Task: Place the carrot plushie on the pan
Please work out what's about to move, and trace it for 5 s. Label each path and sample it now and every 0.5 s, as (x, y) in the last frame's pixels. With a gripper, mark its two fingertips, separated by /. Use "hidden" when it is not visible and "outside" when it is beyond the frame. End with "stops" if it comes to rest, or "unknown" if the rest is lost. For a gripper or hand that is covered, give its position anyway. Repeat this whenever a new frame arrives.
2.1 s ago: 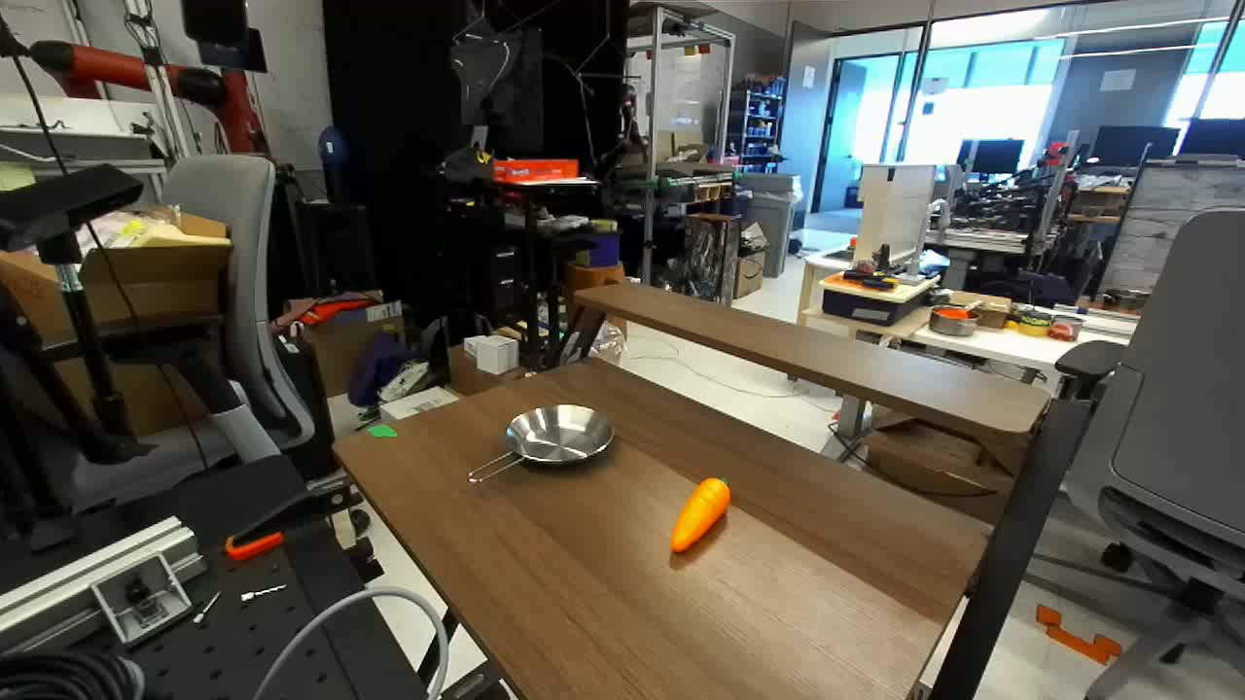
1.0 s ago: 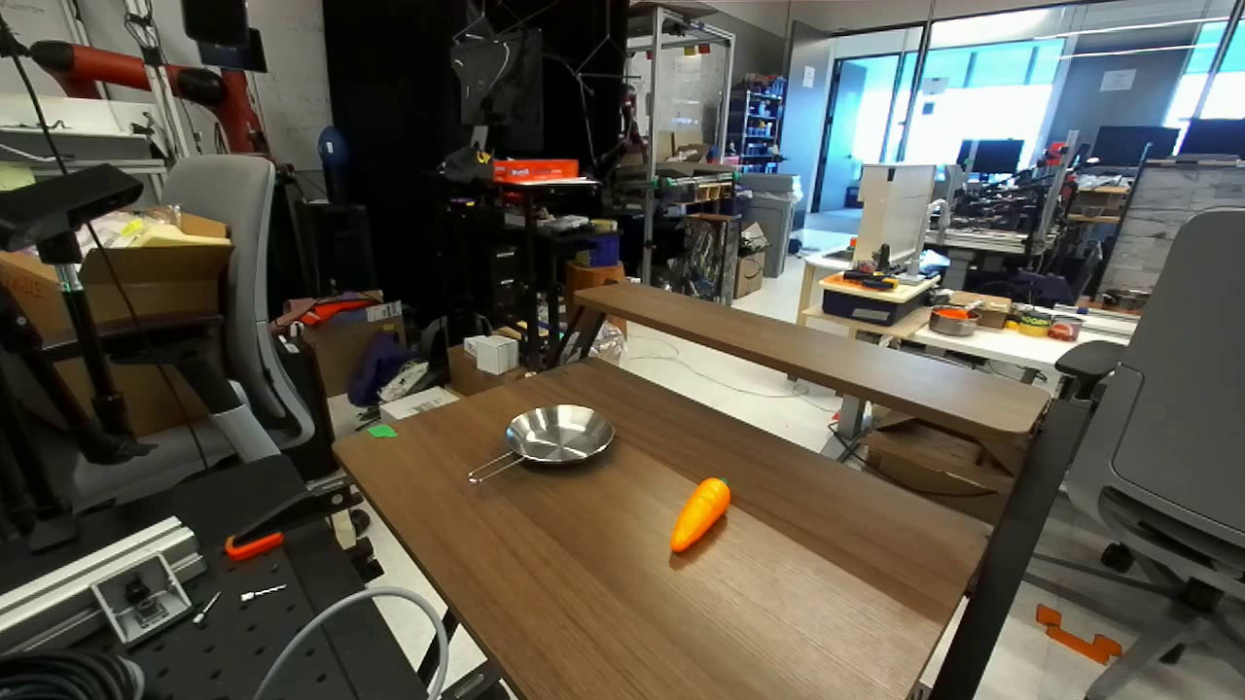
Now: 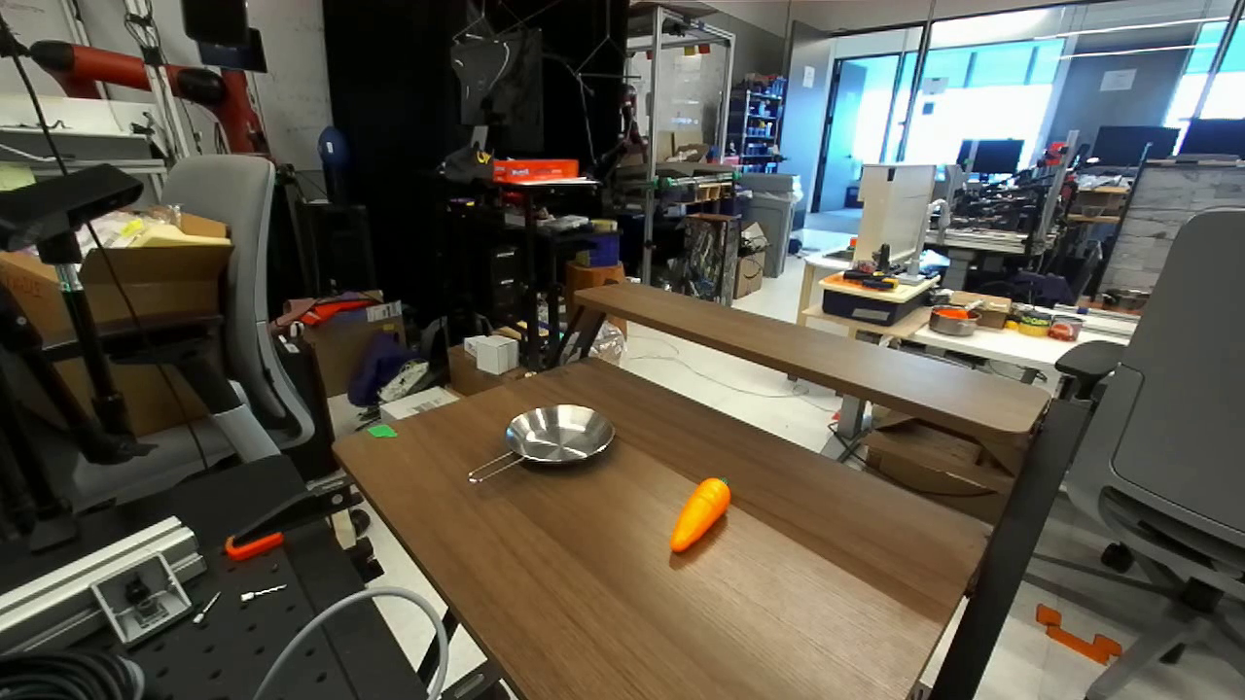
gripper: (210, 12)/(208, 23) (210, 12)/(208, 23) (210, 12)/(208, 23) (210, 12)/(208, 23) (211, 19)/(212, 29) (271, 79)/(279, 80) (399, 229)/(378, 201) (524, 342)/(467, 297) (692, 393)/(608, 354) (716, 425)/(638, 394) (743, 479)/(668, 447)

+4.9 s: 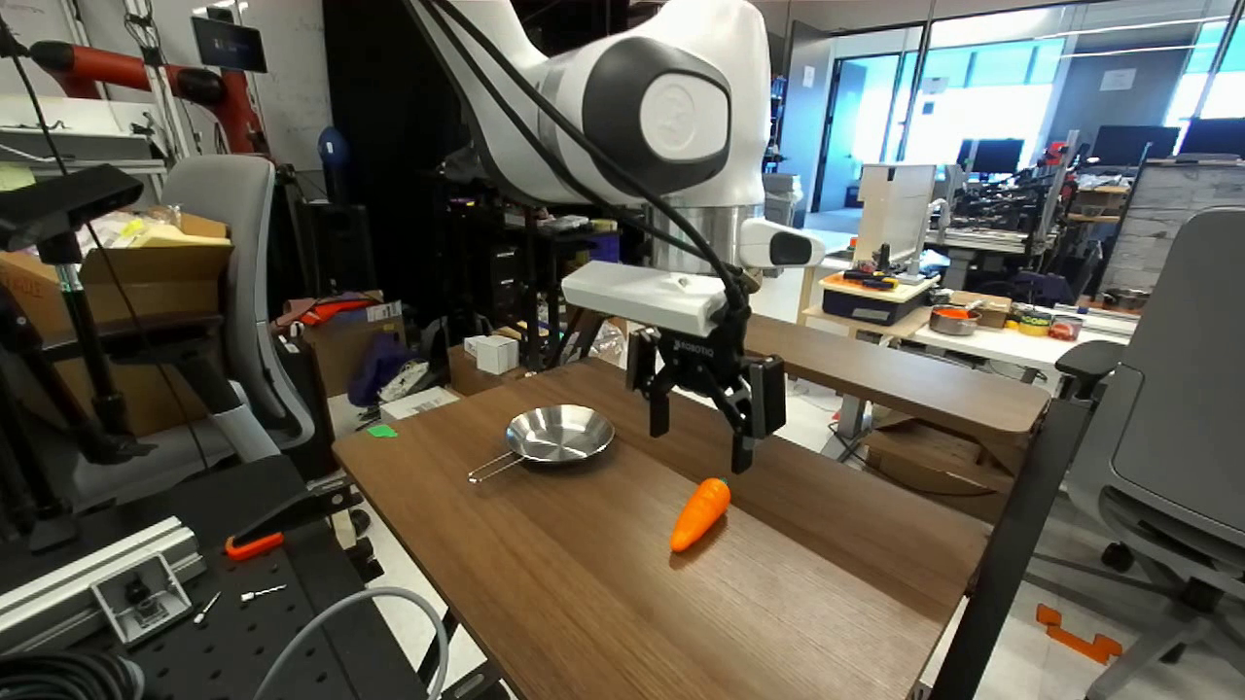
orange carrot plushie: (700, 513) (700, 513) (700, 513) (700, 513) (698, 505) (694, 490) (690, 475) (661, 392) (621, 339) (583, 322) (567, 325)
gripper: (738, 468)/(662, 436) (744, 494)/(672, 461) (740, 505)/(671, 473) (735, 519)/(668, 486) (734, 523)/(670, 491) (715, 516)/(684, 500) (716, 505)/(687, 491) (694, 399)/(665, 388) (636, 316)/(607, 307) (610, 325)/(584, 316) (602, 333)/(583, 321)

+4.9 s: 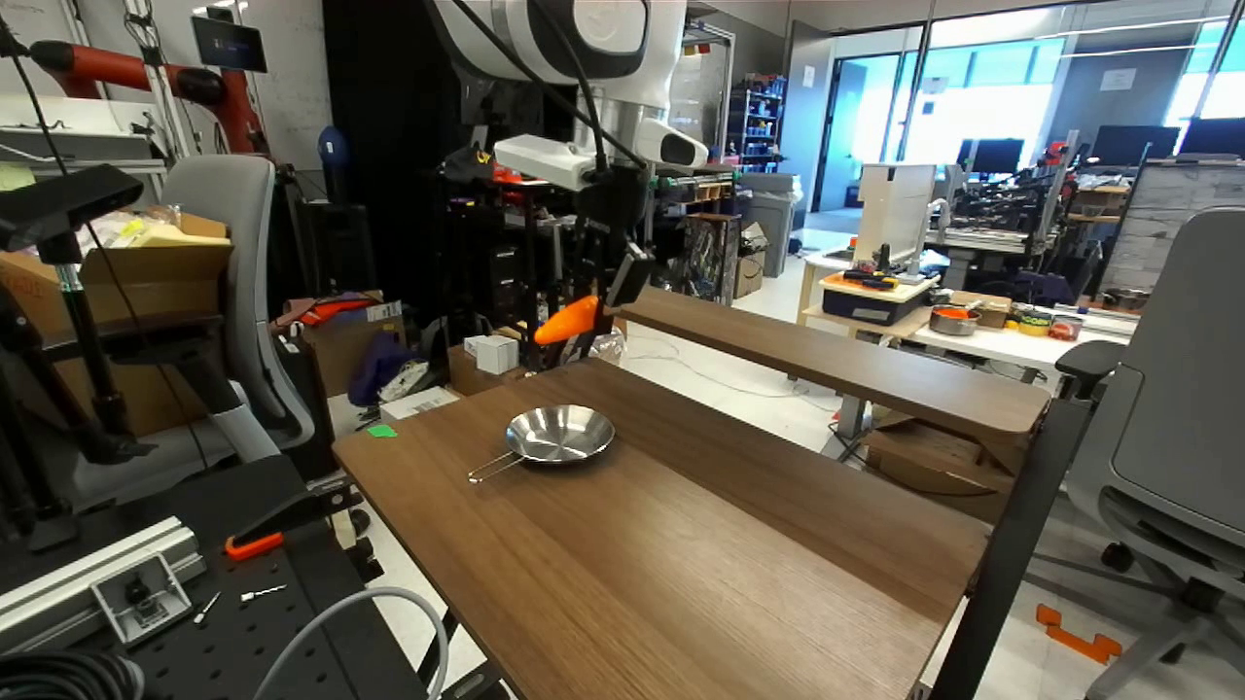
orange carrot plushie: (568, 321) (558, 351) (547, 399) (556, 406) (564, 436) stops
gripper: (603, 333)/(583, 321) (592, 363)/(577, 350) (578, 412)/(565, 398) (587, 409)/(574, 395) (598, 405)/(567, 377) (602, 383)/(559, 355) (597, 365)/(550, 339) stops

